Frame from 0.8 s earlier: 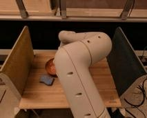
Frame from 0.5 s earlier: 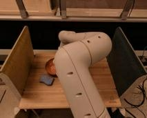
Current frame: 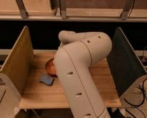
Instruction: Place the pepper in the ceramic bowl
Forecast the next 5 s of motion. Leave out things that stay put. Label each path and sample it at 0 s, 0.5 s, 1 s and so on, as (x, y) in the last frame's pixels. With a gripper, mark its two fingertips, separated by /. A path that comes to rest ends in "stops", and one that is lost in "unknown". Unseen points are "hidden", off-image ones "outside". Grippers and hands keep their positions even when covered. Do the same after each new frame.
robot's right gripper: (56, 65)/(66, 60) (56, 65)/(66, 60) (56, 65)/(66, 60) (58, 64)/(67, 58) (63, 61)/(68, 52) (64, 61)/(69, 51) (72, 61)/(77, 51) (69, 62)/(74, 53) (71, 63)/(76, 54) (72, 62)/(76, 52) (72, 62)/(76, 52)

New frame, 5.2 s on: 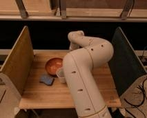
red chili pepper: hidden hidden hidden (76, 63) (75, 63) (74, 56) hidden hidden hidden hidden hidden
robot's right gripper: (71, 62)/(75, 53) (70, 65)/(74, 56) (69, 67)/(73, 60) (70, 65)/(72, 62) (71, 63)/(71, 62) (70, 56)/(70, 56) (64, 50)/(64, 50) (56, 52)/(56, 51) (54, 55)/(54, 54) (53, 58)/(54, 58) (53, 60)/(53, 58)

